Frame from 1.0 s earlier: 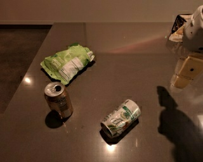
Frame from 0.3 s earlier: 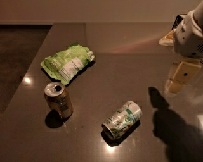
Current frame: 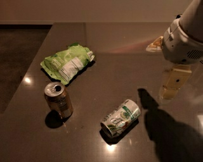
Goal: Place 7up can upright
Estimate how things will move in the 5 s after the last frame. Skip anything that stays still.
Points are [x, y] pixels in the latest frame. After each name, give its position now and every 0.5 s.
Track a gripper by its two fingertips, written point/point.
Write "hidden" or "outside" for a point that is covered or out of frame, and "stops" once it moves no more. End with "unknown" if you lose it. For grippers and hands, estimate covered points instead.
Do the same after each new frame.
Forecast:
white and green 7up can: [121, 119] [123, 121] [122, 120] [122, 120] [122, 120] [122, 120] [121, 123] [120, 127] [118, 122] [121, 104] [122, 90]
robot gripper with tan fingers: [147, 49]/[164, 102] [134, 58]/[162, 111] [127, 63]/[159, 116] [119, 78]/[156, 133] [111, 93]/[153, 149] [107, 102]/[148, 156] [106, 112]/[140, 155] [108, 116]/[129, 146] [108, 111]/[124, 138] [112, 95]/[125, 121] [113, 81]/[121, 107]

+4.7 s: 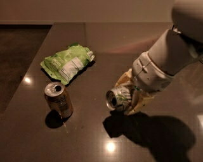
white and green 7up can: [123, 97] [121, 87] [119, 79] [119, 77] [120, 76] [122, 76] [122, 76] [123, 78] [124, 80] stops
robot gripper with tan fingers: [114, 89]/[125, 114] [113, 78]/[119, 103] [112, 70]/[113, 95] [115, 67]/[112, 92] [118, 66]/[111, 90] [121, 66]/[111, 87] [121, 67]/[111, 84] [121, 68]/[110, 82] [123, 70]/[111, 84] stops

